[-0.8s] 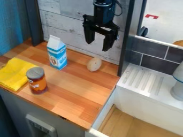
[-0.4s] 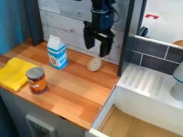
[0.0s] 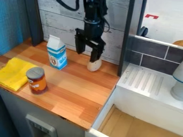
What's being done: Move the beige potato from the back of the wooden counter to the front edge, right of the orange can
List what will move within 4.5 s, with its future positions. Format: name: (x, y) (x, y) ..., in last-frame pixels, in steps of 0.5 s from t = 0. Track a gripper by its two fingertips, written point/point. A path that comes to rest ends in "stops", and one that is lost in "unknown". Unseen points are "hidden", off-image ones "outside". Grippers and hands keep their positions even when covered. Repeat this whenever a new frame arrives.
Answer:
beige potato: (94, 64) (94, 64) (94, 64) (89, 61) (81, 64) (76, 77) (72, 91) (69, 103) stops
black robot gripper: (79, 53)/(92, 62) (82, 59)/(95, 67) (85, 64)/(98, 72) (81, 61)/(91, 66) (73, 64)/(84, 69) (68, 78)/(78, 83) (62, 91)/(74, 98) (57, 96)/(72, 104) (52, 54)/(71, 60) (27, 23)/(47, 29)

